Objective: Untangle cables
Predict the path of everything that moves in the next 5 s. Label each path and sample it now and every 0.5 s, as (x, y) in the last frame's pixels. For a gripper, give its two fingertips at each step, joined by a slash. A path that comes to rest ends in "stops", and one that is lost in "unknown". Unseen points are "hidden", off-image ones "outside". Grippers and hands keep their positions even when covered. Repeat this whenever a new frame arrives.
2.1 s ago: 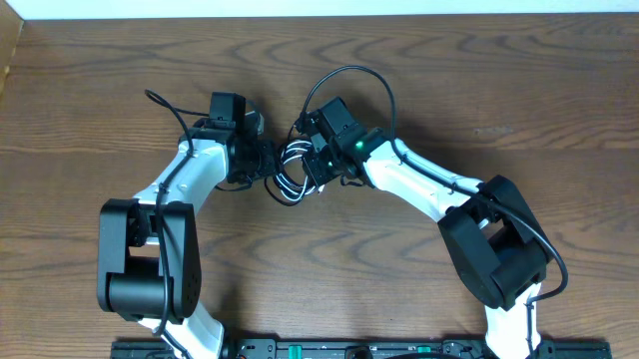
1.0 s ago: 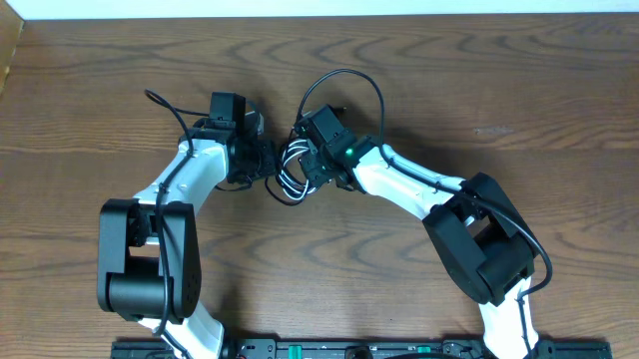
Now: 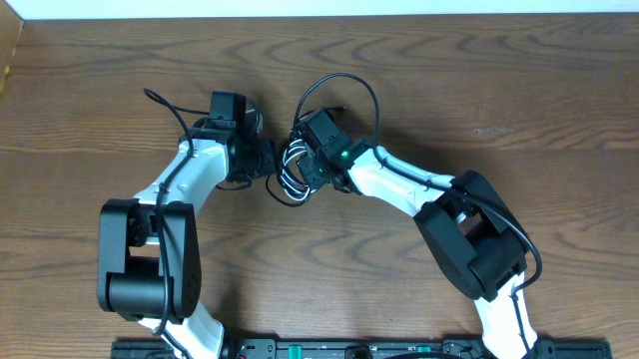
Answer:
robot's left gripper: (262, 167)/(280, 162) (263, 171)/(283, 166) (273, 168)/(283, 166) (276, 167)/(281, 166) (270, 167)/(276, 166) stops
robot's right gripper: (308, 167)/(315, 163) (303, 171)/(311, 166) (305, 172)/(306, 171) (299, 167)/(299, 167) (306, 165)/(306, 165) (345, 175)/(347, 175) (332, 150)/(340, 148) (295, 164)/(300, 161) (302, 157)/(310, 152) (299, 149)/(309, 142) (308, 154)/(313, 149)

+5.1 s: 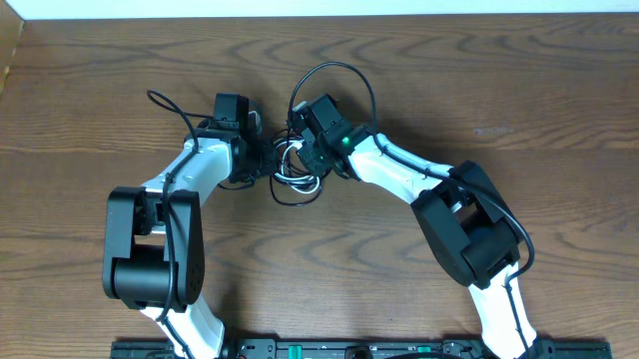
white cable: (299, 168) (299, 175) (300, 176) (301, 177) (299, 180) (296, 182) stops
robot's left gripper: (266, 167)/(276, 164) (266, 167)/(277, 164) (250, 174)/(269, 166) (274, 172)/(287, 167) (253, 170)/(275, 160) (274, 175)/(280, 173) (273, 168)/(280, 166) stops
robot's right gripper: (309, 150)/(310, 149) (315, 158)/(315, 158) (316, 157)/(316, 157) (315, 158)/(315, 158) (315, 158)/(315, 158) (311, 161)/(311, 161) (302, 168)/(308, 162) (298, 165)/(303, 158) (299, 163)/(304, 156) (305, 165)/(306, 164) (297, 157)/(297, 157)

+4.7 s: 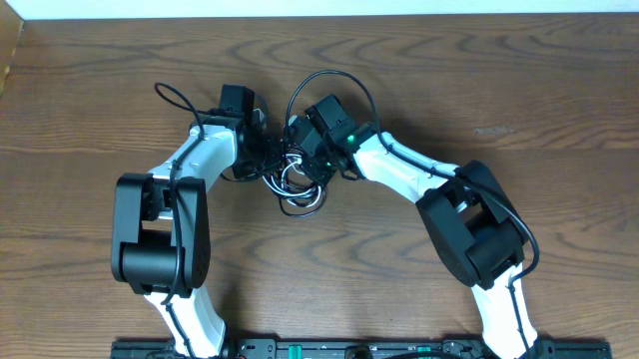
black cable: (297, 176) (296, 174) (296, 174) (295, 174) (294, 177) (295, 177) (297, 176) (297, 171) (291, 167) (278, 163) (275, 162)
white cable: (294, 182) (293, 179) (293, 179) (292, 180) (292, 183) (292, 183) (292, 182) (292, 178) (289, 174) (282, 169) (278, 168)
robot's left gripper: (273, 166)/(280, 164) (273, 165)/(279, 163) (273, 165)/(279, 163) (273, 165)/(279, 163) (273, 165)/(279, 163) (273, 165)/(279, 163) (273, 165)/(279, 162) (271, 165)/(278, 162) (258, 165)/(279, 155) (237, 165)/(275, 150) (234, 166)/(273, 151)
robot's right gripper: (304, 165)/(304, 165) (309, 160)/(309, 160) (311, 149)/(317, 145) (309, 161)/(316, 155) (305, 168)/(315, 159) (303, 164)/(312, 156) (316, 155)/(316, 155) (339, 169)/(347, 165) (341, 163)/(371, 151) (363, 133)/(405, 125) (361, 129)/(403, 122)

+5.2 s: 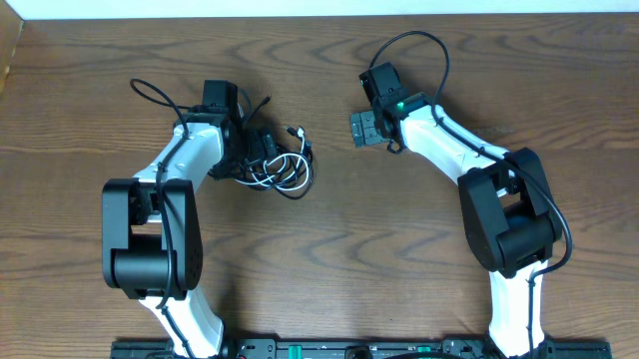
black cable: (275, 162) (271, 162) (269, 163) (274, 163) (272, 162) (261, 163) (259, 164) (259, 163) (259, 163) (259, 163) (267, 166)
white cable: (278, 168) (274, 169) (272, 169) (275, 167) (274, 166) (264, 165) (260, 164) (259, 164) (258, 164) (257, 165) (267, 170)
robot's left gripper: (234, 166)/(273, 151) (230, 171)/(268, 156) (229, 172)/(267, 156) (230, 163)/(267, 147) (245, 153)/(246, 153) (231, 152)/(232, 151) (229, 152)/(230, 151) (222, 154)/(226, 152) (220, 158)/(245, 145) (217, 164)/(236, 151) (250, 146)/(251, 146)
robot's right gripper: (361, 129)/(403, 122) (361, 129)/(403, 122) (357, 132)/(399, 124) (359, 130)/(387, 125) (350, 112)/(350, 112) (321, 138)/(321, 138) (297, 160)/(297, 160) (287, 143)/(294, 139) (287, 144)/(300, 138) (300, 142)/(313, 136) (307, 136)/(318, 132)

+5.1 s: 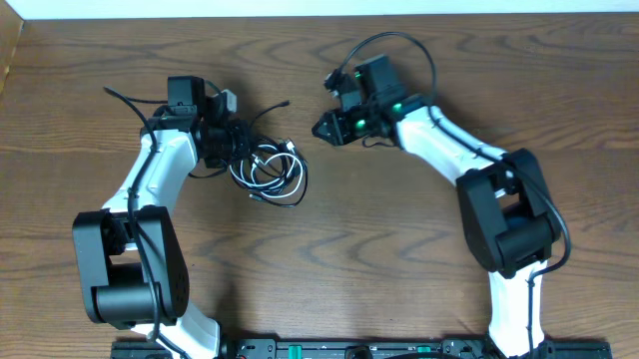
black cable: (269, 167) (276, 169) (262, 170) (266, 172) (267, 171) (273, 165) (289, 152) (291, 143) (287, 143) (292, 149) (300, 143)
white cable: (269, 171) (277, 173) (262, 173) (266, 174) (267, 174) (275, 169) (290, 159) (292, 149) (287, 150) (293, 158) (301, 151)
robot's left gripper: (254, 146)/(255, 145) (261, 133)/(262, 133) (258, 135)/(258, 135) (266, 133)/(266, 133) (266, 133)/(267, 133) (265, 134)/(266, 134) (235, 143)/(244, 138) (233, 151)/(248, 142) (258, 148)/(276, 142) (250, 152)/(262, 148) (252, 156)/(267, 150)
robot's right gripper: (312, 132)/(322, 128) (305, 140)/(312, 134) (287, 148)/(298, 138) (279, 143)/(294, 131) (270, 145)/(285, 134) (281, 144)/(281, 144) (304, 140)/(304, 140) (305, 131)/(305, 131) (293, 134)/(293, 134) (308, 143)/(308, 143) (313, 136)/(313, 136)

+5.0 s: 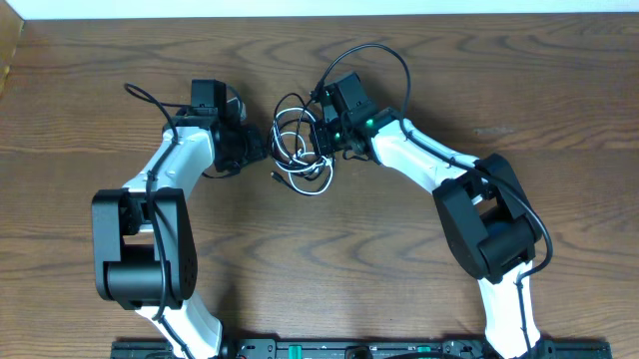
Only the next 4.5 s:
black cable: (300, 143) (294, 139) (294, 142) (303, 147) (313, 132) (293, 135) (287, 139) stops
white cable: (301, 151) (294, 146) (294, 147) (306, 150) (328, 135) (307, 139) (302, 140) stops
robot's left gripper: (252, 156)/(267, 150) (262, 152)/(276, 147) (270, 147)/(271, 147) (265, 139)/(266, 139) (243, 143)/(244, 142) (216, 164)/(217, 163) (206, 170)/(215, 162) (205, 172)/(222, 156) (221, 165)/(240, 151) (222, 165)/(240, 151)
robot's right gripper: (313, 136)/(313, 136) (302, 131)/(302, 131) (299, 135)/(299, 135) (328, 144)/(330, 143) (352, 118)/(362, 113) (315, 119)/(331, 111) (314, 132)/(333, 123) (308, 97)/(331, 84) (297, 137)/(317, 129) (290, 143)/(312, 138)

